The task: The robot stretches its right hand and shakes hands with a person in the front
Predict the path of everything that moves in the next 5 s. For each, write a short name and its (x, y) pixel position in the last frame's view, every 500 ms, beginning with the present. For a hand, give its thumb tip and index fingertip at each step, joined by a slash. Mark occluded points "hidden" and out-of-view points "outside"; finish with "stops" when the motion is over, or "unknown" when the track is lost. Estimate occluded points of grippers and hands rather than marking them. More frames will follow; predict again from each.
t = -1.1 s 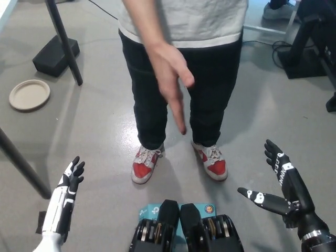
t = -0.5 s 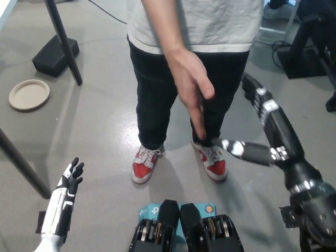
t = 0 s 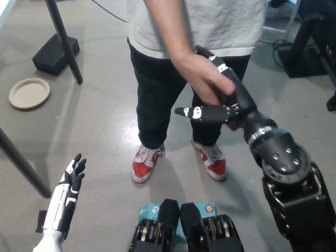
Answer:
left robot hand: (83, 174)/(80, 154) (83, 171)/(80, 151) (83, 170)/(80, 150) (82, 169)/(79, 150) (82, 168)/(79, 149) (83, 166)/(80, 146) (83, 167)/(80, 147) (83, 167)/(81, 147) (84, 165)/(81, 146) (83, 166)/(81, 146) (84, 171)/(82, 151)
right robot hand: (175, 111)/(197, 46) (171, 94)/(188, 46) (173, 67)/(185, 27) (180, 55)/(194, 3) (180, 66)/(193, 15) (173, 84)/(177, 51) (153, 60)/(161, 8) (165, 67)/(174, 14) (165, 88)/(173, 45) (166, 113)/(175, 60) (195, 140)/(208, 76)
human hand: (232, 90)/(233, 128) (239, 77)/(221, 108) (239, 69)/(220, 100) (267, 67)/(243, 95) (270, 73)/(250, 97) (226, 68)/(225, 83) (236, 62)/(218, 87) (249, 70)/(235, 90) (225, 74)/(226, 85) (212, 63)/(210, 98) (186, 51)/(177, 113)

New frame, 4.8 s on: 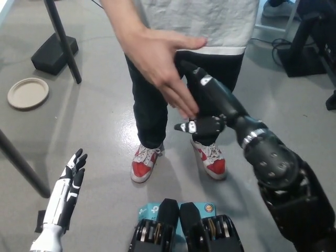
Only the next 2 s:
left robot hand: (83, 169)/(81, 149) (86, 174)/(84, 155) (87, 177)/(85, 157) (87, 178)/(84, 159) (86, 178)/(82, 159)
right robot hand: (175, 127)/(181, 62) (226, 159)/(248, 97) (237, 184)/(260, 133) (241, 201)/(262, 154) (237, 204)/(256, 154)
human hand: (205, 41)/(196, 114) (156, 66)/(148, 112) (120, 59)/(114, 87) (99, 56)/(93, 72) outside

